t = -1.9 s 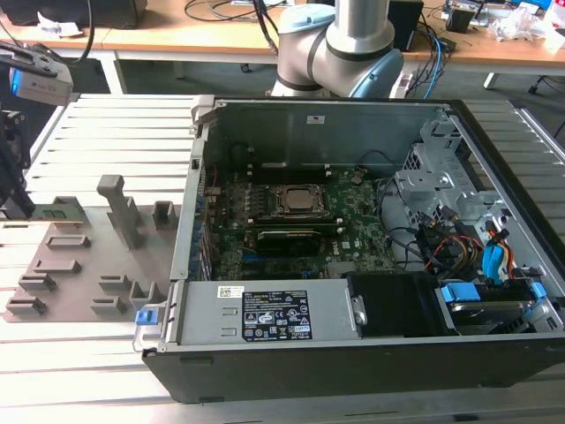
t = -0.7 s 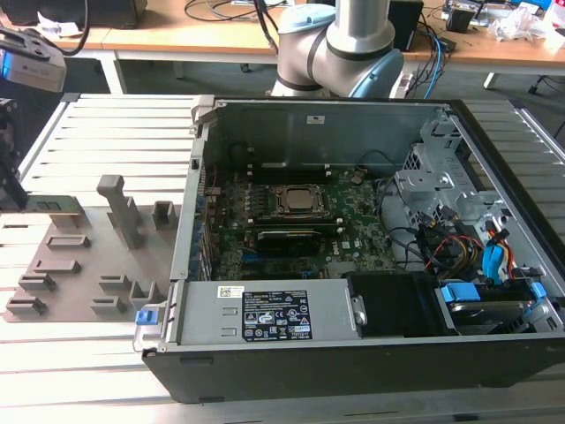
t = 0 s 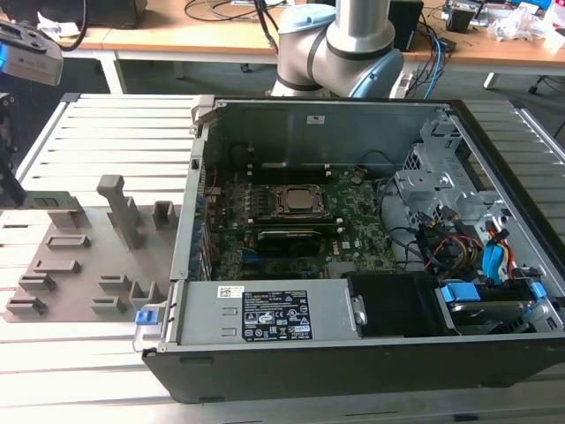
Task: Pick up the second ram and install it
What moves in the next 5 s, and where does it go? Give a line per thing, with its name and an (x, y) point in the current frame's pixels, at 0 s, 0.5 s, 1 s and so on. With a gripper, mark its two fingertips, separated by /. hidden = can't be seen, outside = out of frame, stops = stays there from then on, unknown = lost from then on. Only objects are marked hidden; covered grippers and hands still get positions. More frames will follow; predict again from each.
green RAM stick: (17, 201) (12, 195) (9, 187) (9, 178) (11, 170) (14, 162) (25, 162) (39, 162) (63, 162) (86, 162) (110, 162)
gripper: (26, 218)/(25, 221) (23, 214)/(22, 216) (21, 209)/(19, 212) (21, 196)/(20, 199) (22, 190)/(21, 193) (28, 182)/(26, 184) (31, 181)/(29, 184) (55, 181)/(54, 184) (74, 181)/(73, 183) (89, 180)/(88, 183) (116, 180)/(115, 182)

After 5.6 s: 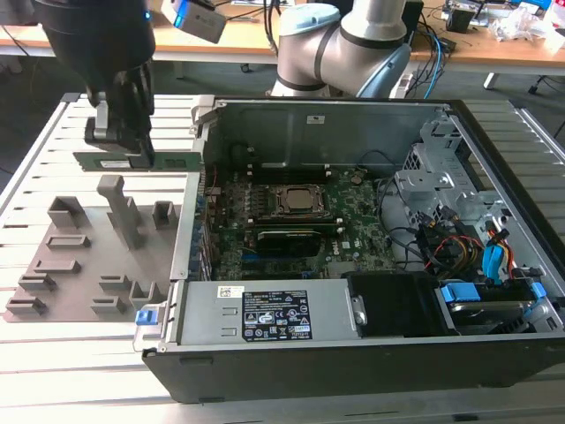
green RAM stick: (138, 162) (159, 162) (179, 162) (201, 162) (217, 162) (238, 162) (255, 159) (272, 156) (288, 153) (304, 150) (324, 148)
gripper: (144, 179)/(144, 182) (162, 179)/(161, 181) (183, 178)/(183, 181) (206, 178)/(205, 180) (223, 178)/(222, 180) (245, 177)/(245, 180) (258, 177)/(258, 179) (278, 174)/(278, 177) (289, 166)/(289, 169) (302, 161)/(303, 163) (324, 160)/(325, 162)

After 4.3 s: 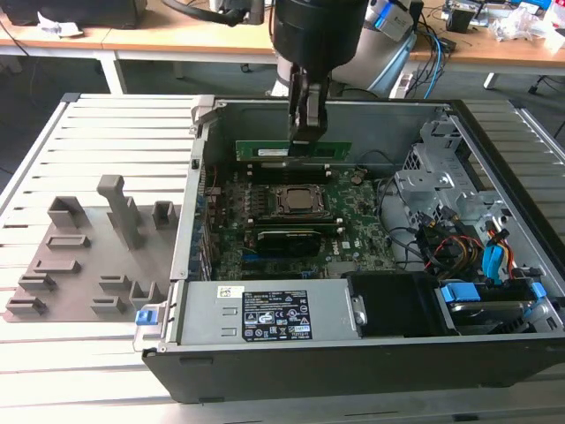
green RAM stick: (294, 151) (318, 148) (334, 149) (347, 152) (355, 155) (362, 160) (357, 162) (350, 162) (348, 162) stops
gripper: (294, 164)/(294, 166) (317, 160)/(317, 162) (330, 160)/(330, 163) (347, 163)/(348, 165) (354, 166)/(354, 168) (362, 170)/(362, 172) (359, 172)/(359, 174) (348, 172)/(348, 174) (342, 169)/(343, 171) stops

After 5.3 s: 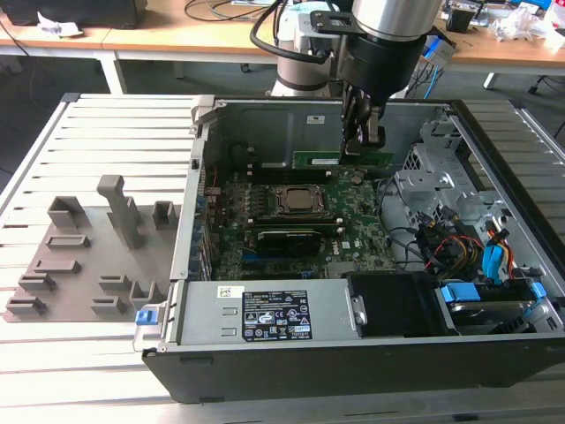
green RAM stick: (343, 160) (342, 163) (341, 167) (339, 173) (338, 177) (336, 183) (331, 187) (323, 190) (317, 192) (313, 194) (308, 197)
gripper: (342, 170)/(342, 172) (341, 172)/(341, 174) (340, 176)/(340, 178) (338, 183)/(339, 185) (338, 185)/(338, 187) (336, 192)/(336, 194) (335, 195)/(336, 197) (328, 198)/(329, 200) (318, 199)/(318, 201) (315, 202)/(315, 204) (308, 203)/(308, 205)

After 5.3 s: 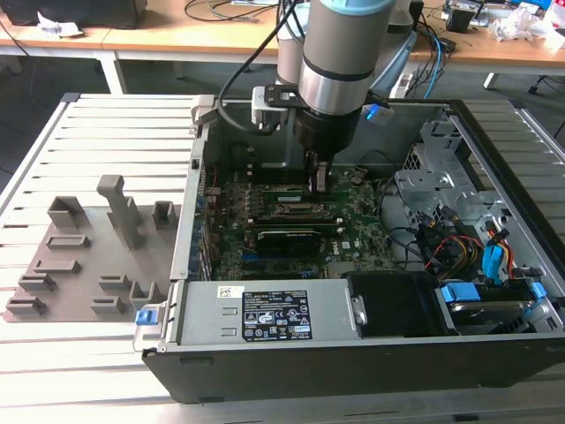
green RAM stick: (305, 198) (302, 203) (300, 209) (298, 215) stops
gripper: (306, 205)/(306, 207) (302, 212)/(302, 214) (301, 216)/(301, 218) (299, 220)/(299, 222) stops

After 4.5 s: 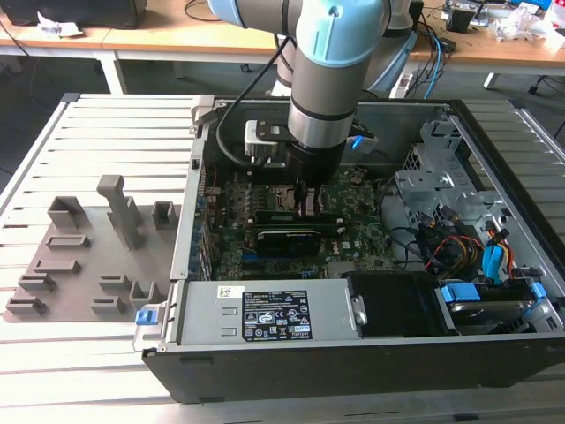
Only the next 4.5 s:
gripper: (298, 224)/(298, 226) (299, 224)/(299, 226) (299, 225)/(299, 227) (299, 225)/(299, 227) (300, 213)/(300, 219) (301, 209)/(301, 209) (301, 208)/(301, 209) (300, 203)/(301, 214) (297, 211)/(298, 222) (297, 215)/(297, 225)

